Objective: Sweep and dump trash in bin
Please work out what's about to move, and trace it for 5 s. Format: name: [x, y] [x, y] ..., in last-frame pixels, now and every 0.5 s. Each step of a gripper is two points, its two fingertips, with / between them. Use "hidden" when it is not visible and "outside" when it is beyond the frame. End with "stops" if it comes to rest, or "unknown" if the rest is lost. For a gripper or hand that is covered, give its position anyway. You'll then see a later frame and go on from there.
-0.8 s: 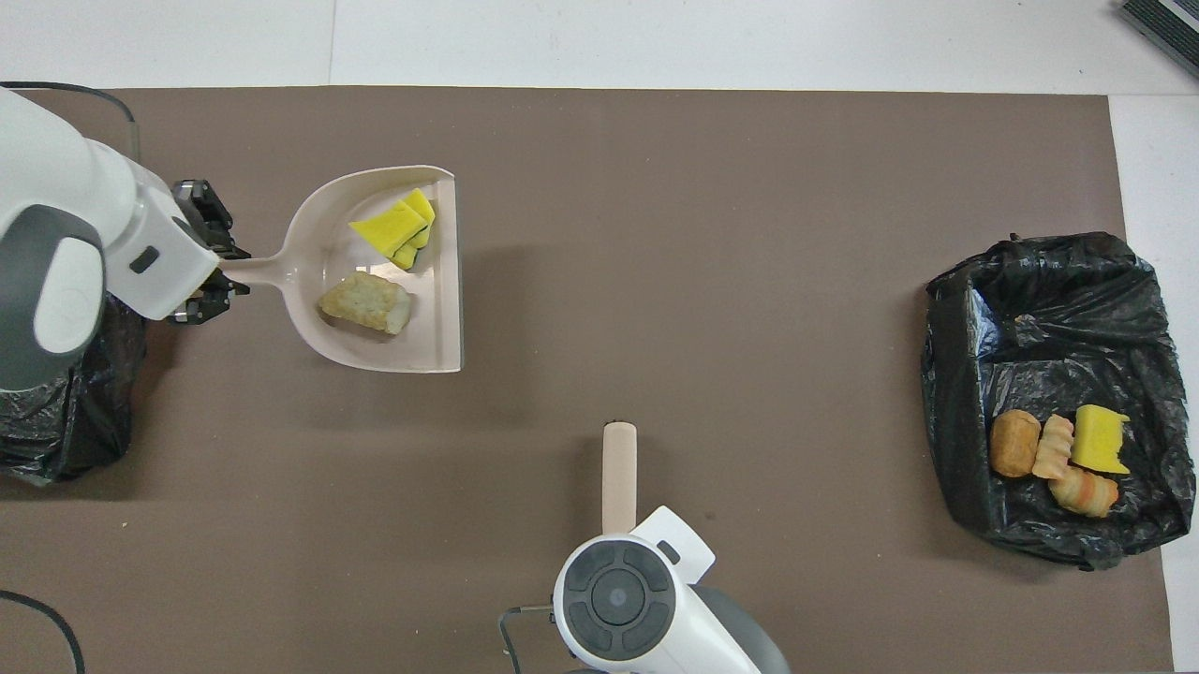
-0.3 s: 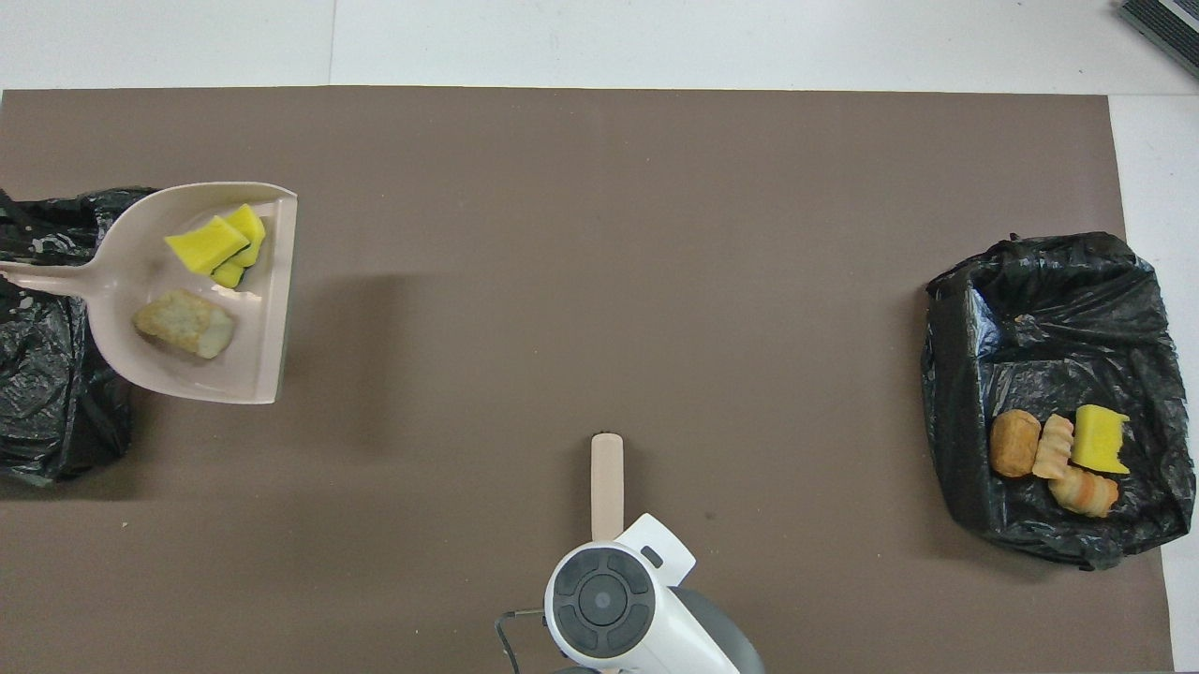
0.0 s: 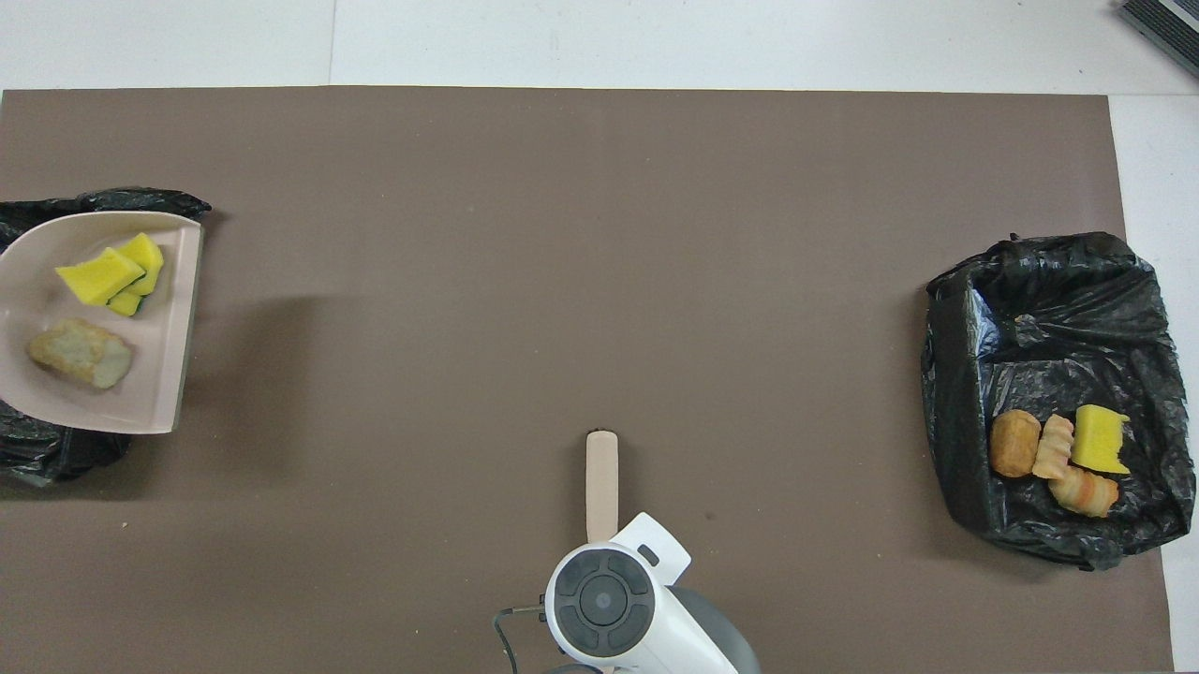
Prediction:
beige dustpan: [79, 318] [24, 342] hidden hidden hidden hidden hidden hidden [68, 343] [204, 344] [393, 341]
robot's left gripper: outside outside outside outside outside outside outside outside outside [153, 408]/[138, 383] [347, 433]/[323, 416]
robot's right gripper: [615, 605]/[595, 606] [614, 598]/[591, 598] [695, 465]/[620, 463] [815, 349]/[733, 349] [1024, 305]/[926, 299] outside/[1101, 319] outside/[1149, 347] outside/[1132, 343] outside/[1132, 335] stops

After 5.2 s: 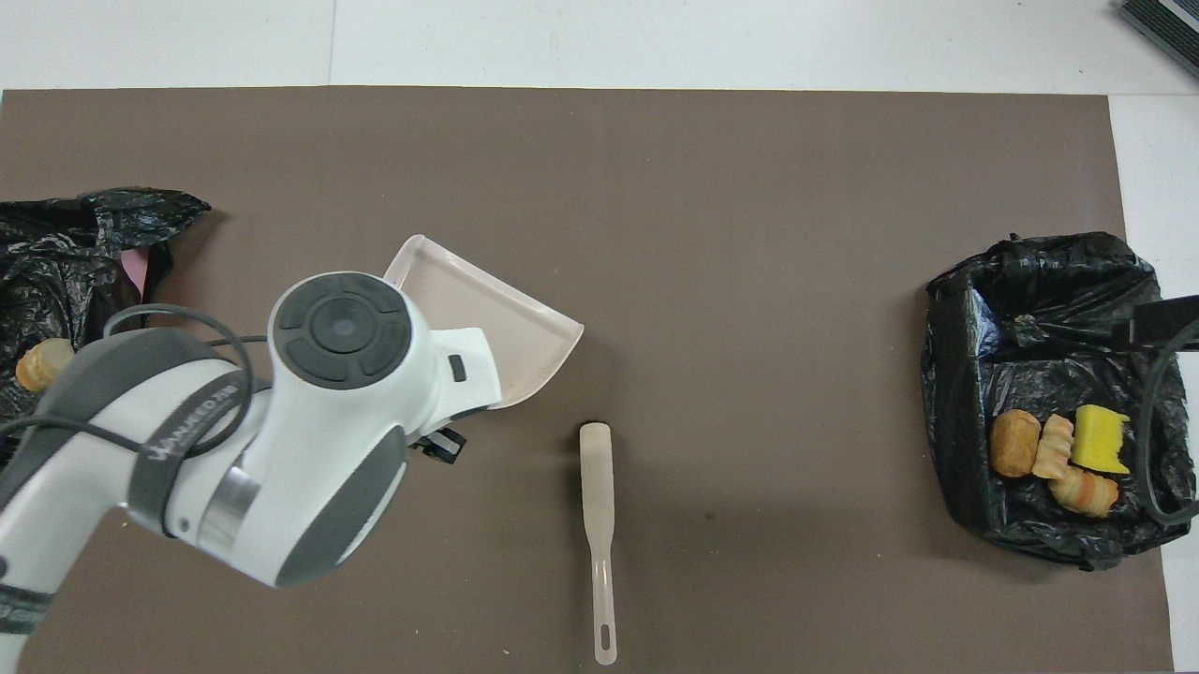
beige dustpan: [468, 339] [550, 324] [610, 302] stops
robot's left gripper: [419, 436]/[394, 422] [544, 393]/[520, 384] [610, 381]/[586, 376] [586, 331]/[517, 322] [445, 263]/[370, 261] [291, 232]/[210, 227] [188, 262]/[97, 258] [150, 315]/[52, 316] [141, 331]/[41, 333] [130, 333]/[27, 335] [105, 340]/outside
robot's right gripper: outside/[1122, 338] outside/[1117, 346] outside/[1116, 347] outside/[1100, 350] outside/[1097, 344] outside/[1098, 343] outside/[1096, 344] outside/[1097, 345] outside/[1102, 345] outside/[1107, 339] outside/[1102, 326]

